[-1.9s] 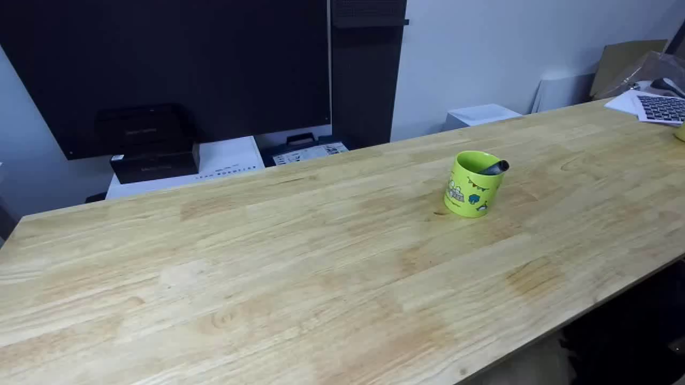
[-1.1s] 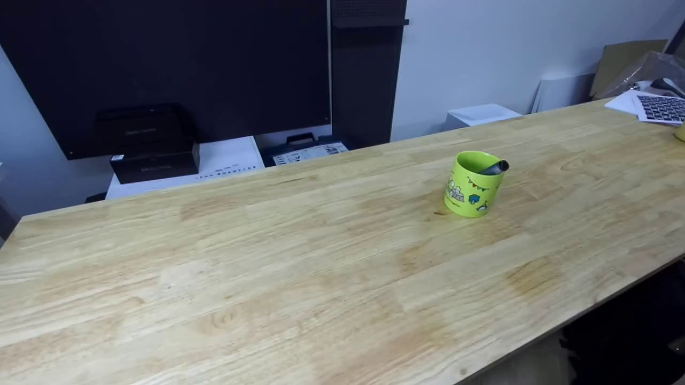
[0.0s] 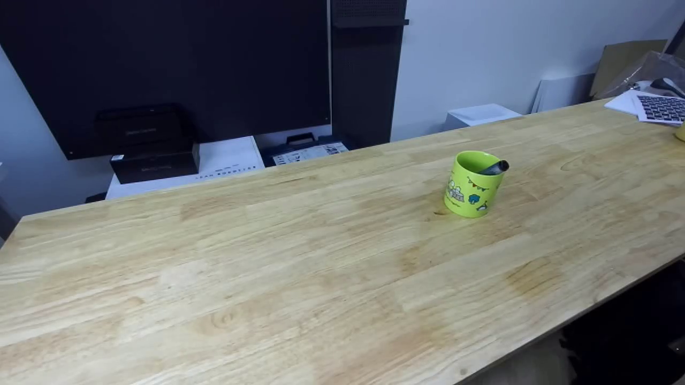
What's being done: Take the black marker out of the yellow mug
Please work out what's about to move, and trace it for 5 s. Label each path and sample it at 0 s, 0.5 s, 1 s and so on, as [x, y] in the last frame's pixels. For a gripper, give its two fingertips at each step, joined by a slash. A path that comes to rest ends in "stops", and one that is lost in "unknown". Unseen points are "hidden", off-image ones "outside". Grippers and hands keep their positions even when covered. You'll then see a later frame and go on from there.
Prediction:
gripper: outside outside [601, 62]/[560, 77] [588, 76]/[549, 93] [558, 118]/[526, 138] [546, 119]/[516, 142] [522, 143]/[491, 164] [505, 168]/[478, 181] [479, 153]/[471, 157] [477, 148]/[476, 149] [476, 141]/[474, 142]

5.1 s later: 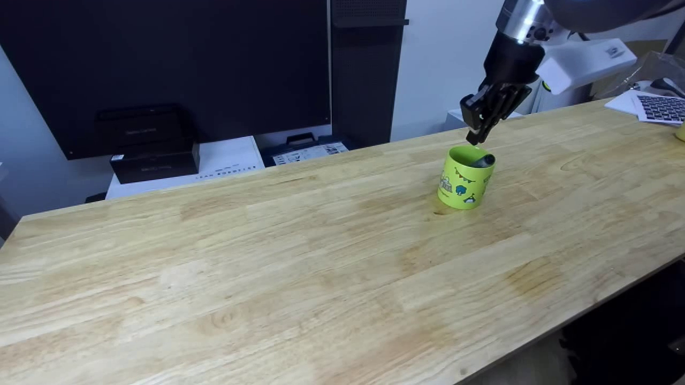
gripper: [477, 139]/[472, 141] [486, 134]/[463, 143] [506, 143]/[473, 158] [501, 154]/[486, 161] [499, 154]/[499, 154] [500, 154]/[499, 154] [507, 145]/[488, 154] [514, 137]/[481, 153] [513, 148]/[483, 164] [503, 158]/[489, 165] [497, 155]/[490, 159]

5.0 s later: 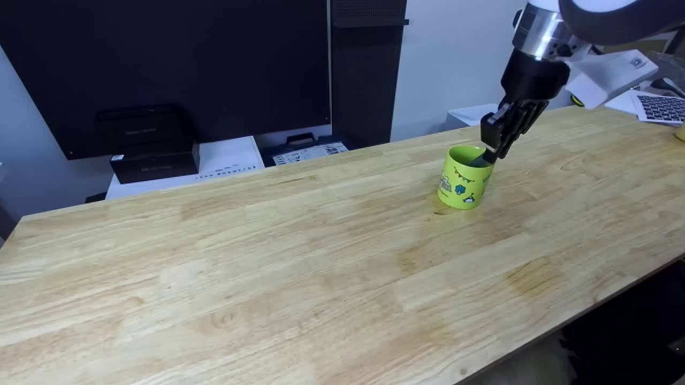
black marker: [471, 169] [500, 114] [529, 58] [536, 49] [528, 70] [521, 90] [514, 118] [515, 146] [508, 150] [508, 155] [510, 164]
gripper: [497, 155]/[490, 159] [501, 97]/[493, 101] [551, 12]/[542, 16] [578, 26]/[568, 29] [556, 74]/[547, 77] [549, 73]/[541, 77] [536, 100]/[528, 104] [537, 129]/[530, 133] [525, 135]/[520, 139] [528, 139]/[523, 143] [544, 161]/[540, 167]

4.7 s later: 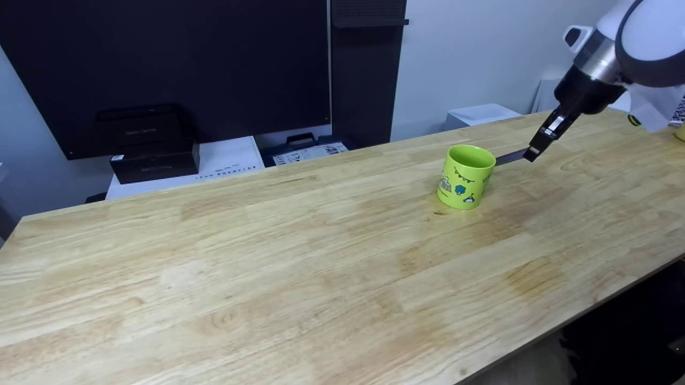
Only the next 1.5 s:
black marker: [508, 158] [512, 169] [511, 181] [511, 182]
gripper: [534, 152]/[529, 157] [546, 170]/[542, 176] [542, 172]/[532, 187] [544, 147]/[524, 171]

